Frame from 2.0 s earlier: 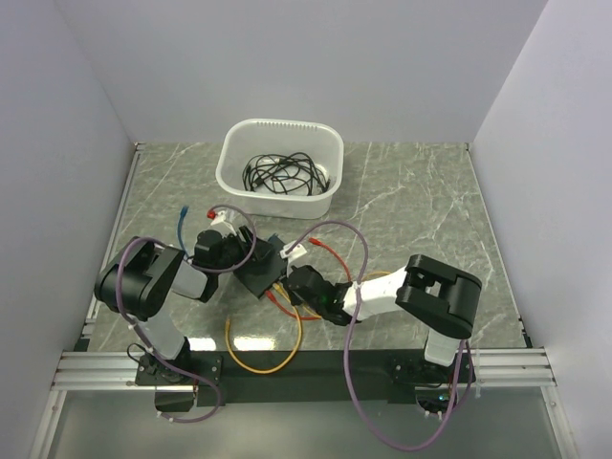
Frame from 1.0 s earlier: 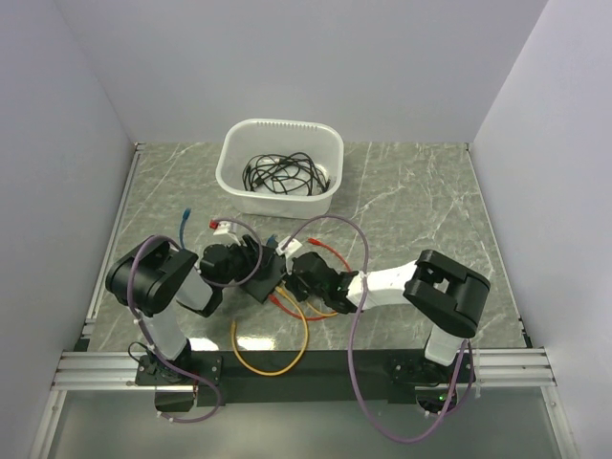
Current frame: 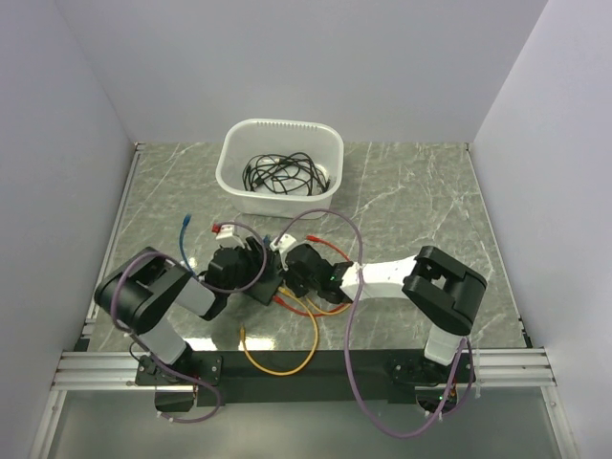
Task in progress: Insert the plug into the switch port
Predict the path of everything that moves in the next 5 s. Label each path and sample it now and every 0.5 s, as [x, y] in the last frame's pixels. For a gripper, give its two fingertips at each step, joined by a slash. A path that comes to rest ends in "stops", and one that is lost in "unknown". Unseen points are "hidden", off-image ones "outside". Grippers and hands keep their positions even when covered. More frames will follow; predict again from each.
black network switch: [265, 276] [268, 278] [268, 280] [268, 281] [280, 283] stops
blue ethernet cable: [215, 258] [219, 261] [221, 262] [222, 263] [223, 262] [223, 262] [223, 262] [223, 262] [224, 260] [228, 254] [220, 195]
red ethernet cable: [318, 283] [322, 269] [321, 265] [321, 268] [327, 279] stops
yellow ethernet cable: [286, 340] [311, 336] [321, 334] [321, 337] [314, 348] stops
yellow ethernet cable: [352, 289] [358, 281] [362, 274] [363, 269] stops
robot's left gripper: [259, 254]/[274, 252] [257, 264]/[277, 261] [246, 268]/[270, 262] [254, 260]/[276, 254] [272, 252]/[294, 249] [214, 221]/[237, 210] [173, 237]/[196, 221] [179, 233]/[192, 225] [183, 232]/[189, 229] [189, 220]/[189, 220] [167, 124]/[167, 124]
robot's right gripper: [288, 282]/[290, 281] [289, 281]/[297, 276] [283, 273]/[299, 266] [286, 278]/[303, 271] [293, 277]/[310, 271] [294, 275]/[311, 269] [293, 278]/[310, 272] stops

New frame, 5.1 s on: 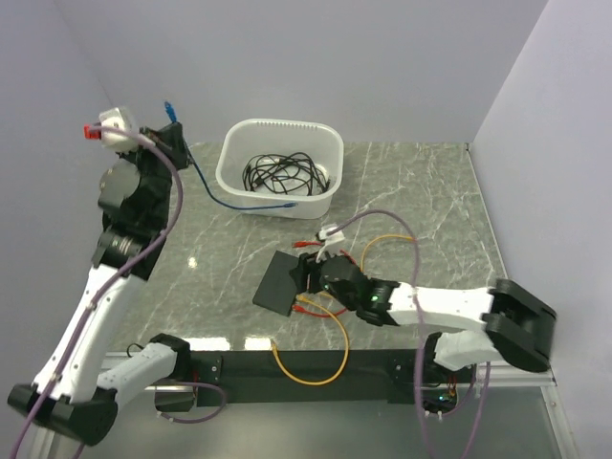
blue ethernet cable: [216, 175] [268, 259] [280, 309] [281, 318] [292, 313] [293, 311] [298, 304] [305, 305] [310, 316] [308, 317] [303, 313]
robot's left gripper: [178, 123]/[178, 123] [237, 188]/[237, 188] [255, 234]/[255, 234] [265, 241]/[265, 241] [274, 236]/[274, 236] [274, 235]/[274, 235] [272, 228]/[279, 238] [277, 253]/[273, 282] [286, 270]/[276, 300] [301, 285]/[295, 299] [303, 292]/[303, 292]
robot's right gripper: [290, 271]/[307, 265] [331, 248]/[341, 235] [301, 274]/[307, 255] [298, 243]/[308, 227] [277, 230]/[290, 218] [270, 227]/[277, 221] [267, 226]/[267, 226] [293, 255]/[293, 255] [295, 277]/[295, 277] [291, 276]/[291, 276] [293, 279]/[282, 256]

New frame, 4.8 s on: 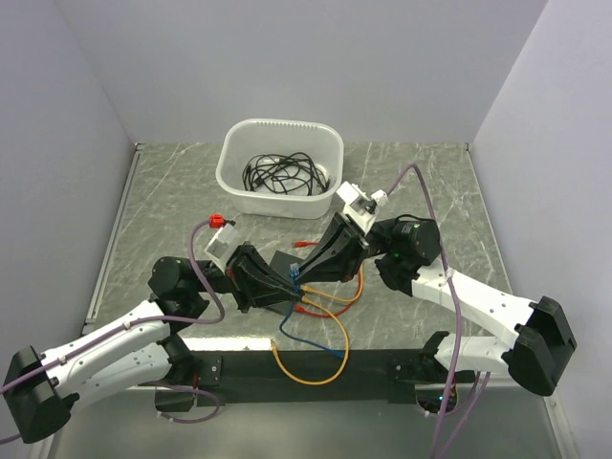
blue ethernet cable: [304, 319] [301, 301] [307, 294] [308, 293] [308, 293] [309, 292] [326, 284] [402, 269] [455, 259] [394, 288] [378, 295]
robot's left gripper: [302, 295]/[302, 295] [300, 269]/[300, 269] [315, 260]/[315, 260] [316, 254]/[316, 254] [316, 254]/[316, 254] [315, 253]/[316, 253] [292, 237]/[305, 245] [281, 233]/[292, 237] [282, 234]/[292, 238] [267, 236]/[277, 238] [259, 233]/[269, 233]
robot's right gripper: [291, 276]/[291, 276] [318, 261]/[320, 231] [307, 237]/[314, 229] [312, 236]/[317, 229] [307, 236]/[311, 230] [307, 235]/[308, 233] [340, 231]/[341, 229] [463, 226]/[465, 225] [520, 221]/[522, 221] [355, 248]/[357, 248] [325, 257]/[327, 257]

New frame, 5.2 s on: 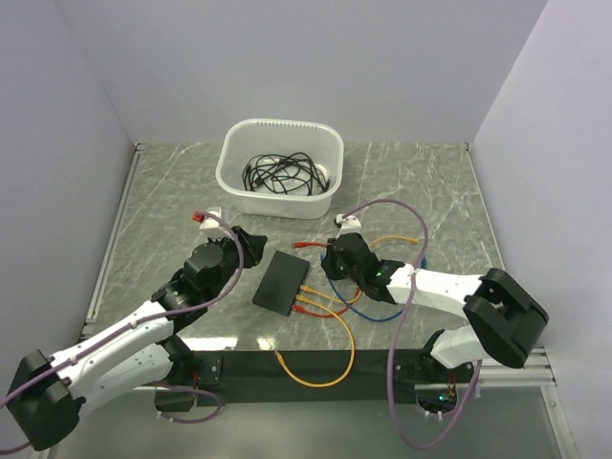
black network switch: [281, 283] [281, 283] [281, 283] [278, 282] [274, 281] [273, 282] [271, 281] [271, 282] [270, 282] [270, 284] [269, 288]
blue ethernet cable: [375, 296] [372, 298] [370, 295] [367, 299] [363, 306] stops
red ethernet cable: [328, 280] [328, 280] [328, 280] [325, 286] [321, 294] [317, 298] [311, 304] [309, 307] [310, 306] [313, 308] [316, 310]
yellow ethernet cable: [318, 350] [318, 350] [318, 350] [306, 353] [285, 358] [275, 359] [263, 358] [258, 357] [259, 357] [263, 359] [269, 364]
yellow ethernet cable: [361, 270] [366, 277] [366, 278] [364, 284] [359, 295] [356, 302] [353, 314] [352, 319] [353, 318] stops
robot's left gripper: [256, 237]/[265, 236] [261, 251]/[271, 250] [271, 256]/[278, 255] [278, 252]/[284, 252] [282, 252]/[287, 252] [285, 252]/[288, 252] [289, 253]/[292, 254] [289, 252]/[292, 252] [286, 252]/[289, 252] [283, 254]/[286, 254] [279, 259]/[281, 259]
robot's right gripper: [324, 264]/[326, 264] [315, 282]/[317, 281] [312, 284]/[314, 284] [311, 285]/[313, 284] [307, 294]/[309, 293] stops

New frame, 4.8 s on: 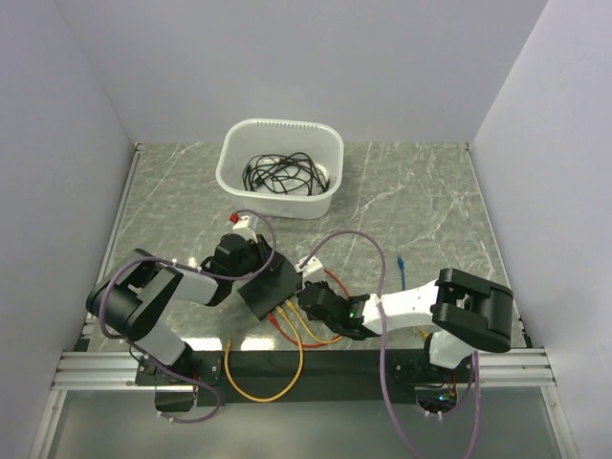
blue ethernet cable: [360, 307] [359, 305] [359, 300] [356, 283] [356, 282] [353, 277] stops
red ethernet cable: [316, 310] [316, 309] [317, 305] [324, 292] [324, 290] [321, 285] [319, 282] stops
yellow ethernet cable: [268, 362] [271, 365] [274, 362] [301, 356] [302, 354] [303, 350] stops
yellow ethernet cable: [357, 318] [357, 318] [355, 317] [364, 306] [364, 304] [361, 299] stops
robot's left gripper: [281, 258]/[283, 258] [276, 261]/[279, 261] [269, 259]/[272, 258] [264, 261]/[266, 260] [263, 261]/[265, 260] [258, 258]/[260, 257] [259, 255]/[260, 255] [258, 255]/[260, 254] [259, 254]/[261, 253] [260, 253]/[261, 252] [261, 252]/[265, 250]
robot's right gripper: [305, 296]/[307, 295] [302, 298]/[304, 297] [301, 291]/[302, 290] [302, 283]/[304, 281] [301, 282]/[302, 280] [296, 277]/[297, 275] stops

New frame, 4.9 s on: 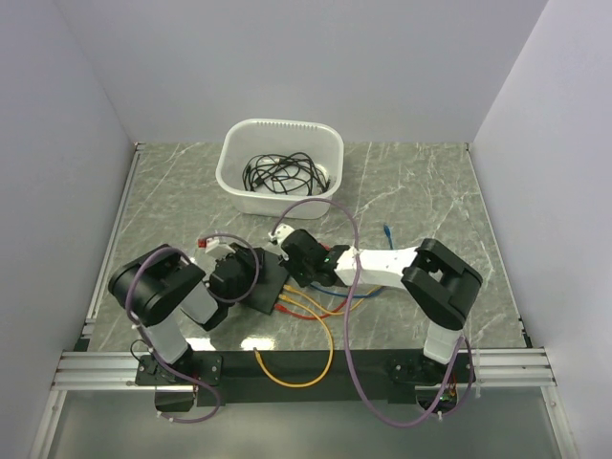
black network switch: [263, 282] [267, 285] [274, 293] stops
blue ethernet cable: [349, 274] [353, 277] [361, 281] [366, 283] stops
red ethernet cable: [317, 282] [317, 286] [326, 296] [330, 300] stops
yellow ethernet cable: [300, 348] [297, 354] [299, 364] stops
robot's left gripper: [261, 252]/[264, 251] [260, 260]/[272, 255] [254, 273]/[268, 269] [245, 255]/[261, 251] [229, 249]/[251, 244] [187, 243]/[214, 236] [170, 249]/[197, 243] stops
robot's right gripper: [294, 276]/[295, 274] [282, 263]/[287, 258] [282, 233]/[294, 225] [308, 241]/[332, 229] [322, 259]/[344, 245] [343, 267]/[364, 246] [374, 292]/[396, 268] [417, 310]/[432, 279] [410, 319]/[421, 286] [407, 321]/[418, 288] [406, 322]/[417, 288]

